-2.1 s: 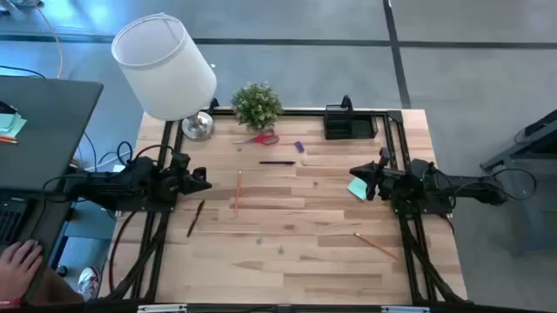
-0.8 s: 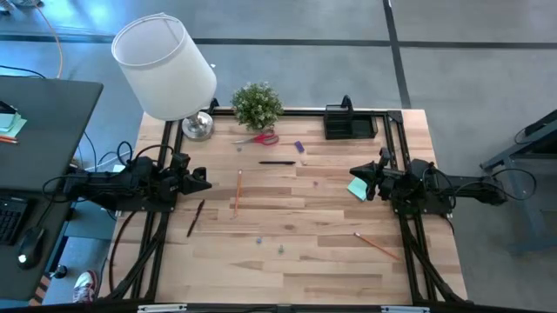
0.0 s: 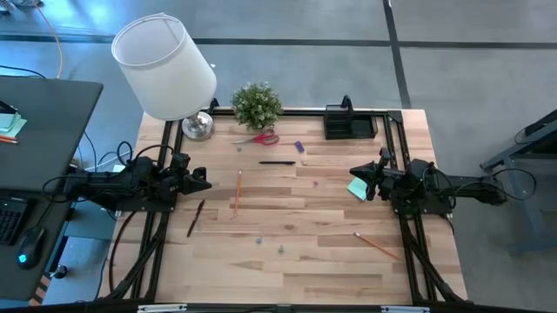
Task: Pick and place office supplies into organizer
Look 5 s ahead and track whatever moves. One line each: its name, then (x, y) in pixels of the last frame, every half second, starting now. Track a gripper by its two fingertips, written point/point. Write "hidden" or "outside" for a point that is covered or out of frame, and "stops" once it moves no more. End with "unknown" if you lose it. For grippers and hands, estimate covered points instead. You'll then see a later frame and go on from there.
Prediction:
robot's left gripper: (211, 187)/(211, 187) (212, 203)/(212, 203) (219, 181)/(219, 181) (220, 177)/(220, 177) (212, 174)/(212, 174) (224, 160)/(224, 160) (241, 164)/(241, 164) (240, 162)/(240, 162) (240, 172)/(240, 172) stops
robot's right gripper: (349, 172)/(349, 171) (349, 172)/(349, 171) (357, 165)/(358, 164) (371, 159)/(371, 157) (363, 147)/(363, 145) (347, 153)/(351, 147) (359, 169)/(365, 165) (358, 175)/(363, 171) (356, 176)/(359, 171) (358, 178)/(360, 174) (358, 178)/(358, 177)

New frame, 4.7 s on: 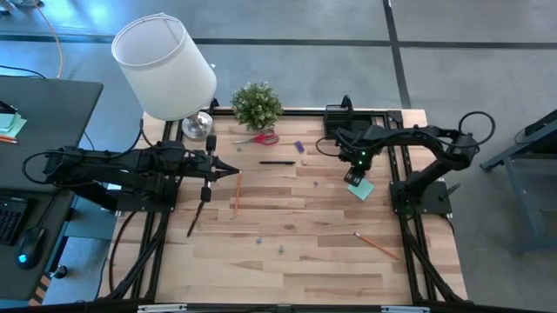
teal sticky note pad: (360, 187) (360, 187) (360, 187) (360, 187) (360, 187) (360, 187) (360, 187) (360, 187) (360, 187) (360, 187) (356, 204)
robot's right gripper: (357, 177)/(359, 175) (363, 179)/(364, 178) (352, 191)/(360, 183) (353, 195)/(361, 186) (353, 195)/(360, 188) (353, 194)/(360, 188) (357, 194)/(365, 188) (357, 182)/(364, 176) (354, 176)/(359, 171) (356, 179)/(361, 175) (357, 180)/(358, 179)

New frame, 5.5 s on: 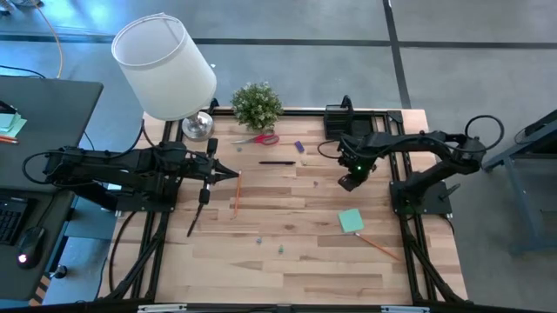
robot's right gripper: (350, 190)/(350, 190) (319, 177)/(322, 173) (313, 174)/(314, 170) (314, 183)/(314, 180) (318, 184)/(312, 176) (319, 186)/(313, 180) (319, 186)/(314, 182) (319, 186)/(314, 182) (318, 187)/(316, 185) (317, 178)/(316, 176) (337, 135)/(338, 133)

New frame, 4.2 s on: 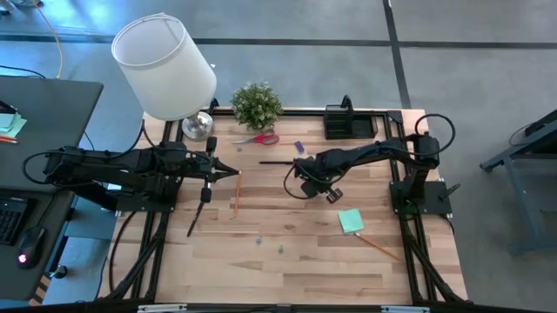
robot's right gripper: (318, 186)/(316, 185) (322, 162)/(322, 161) (343, 126)/(344, 125) (342, 131)/(343, 129) (343, 130)/(344, 127) (340, 132)/(344, 127) (315, 146)/(318, 141) (302, 158)/(304, 151) (304, 165)/(306, 157) (304, 166)/(306, 161) (307, 165)/(307, 164)

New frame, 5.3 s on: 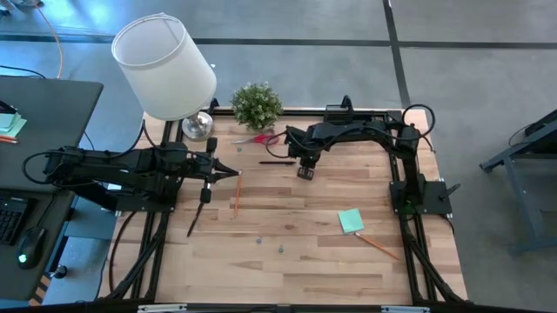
robot's left gripper: (239, 173)/(239, 173) (239, 173)/(239, 173) (239, 173)/(239, 174) (239, 174)/(239, 174) (239, 174)/(239, 174) (239, 173)/(239, 173) (239, 184)/(239, 184) (229, 199)/(229, 199) (229, 189)/(231, 195) (219, 194)/(223, 200) (202, 203)/(207, 207)
robot's right gripper: (309, 166)/(309, 164) (328, 144)/(329, 142) (338, 131)/(339, 129) (338, 129)/(340, 126) (327, 134)/(332, 128) (299, 161)/(301, 155) (296, 203)/(296, 196) (303, 167)/(306, 161) (314, 147)/(318, 141) (316, 143)/(318, 136) (299, 138)/(302, 132)

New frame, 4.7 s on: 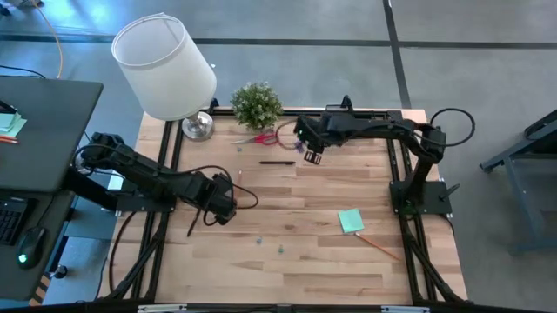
black pen: (196, 218) (197, 219) (197, 219) (198, 219) (219, 197) (255, 168) (276, 165) (277, 171) stops
robot's left gripper: (215, 196)/(220, 202) (195, 207)/(200, 210) (200, 212)/(205, 215) (203, 212)/(203, 213) (227, 197)/(227, 197) (263, 161)/(263, 161) (278, 162)/(278, 162) (279, 172)/(279, 172) stops
robot's right gripper: (314, 144)/(316, 138) (295, 136)/(297, 131) (298, 139)/(301, 133) (298, 143)/(301, 137) (296, 140)/(298, 134) (306, 158)/(308, 152) (310, 164)/(311, 157) (306, 169)/(306, 162) (282, 176)/(282, 168) (277, 184)/(275, 176) (276, 180)/(275, 173)

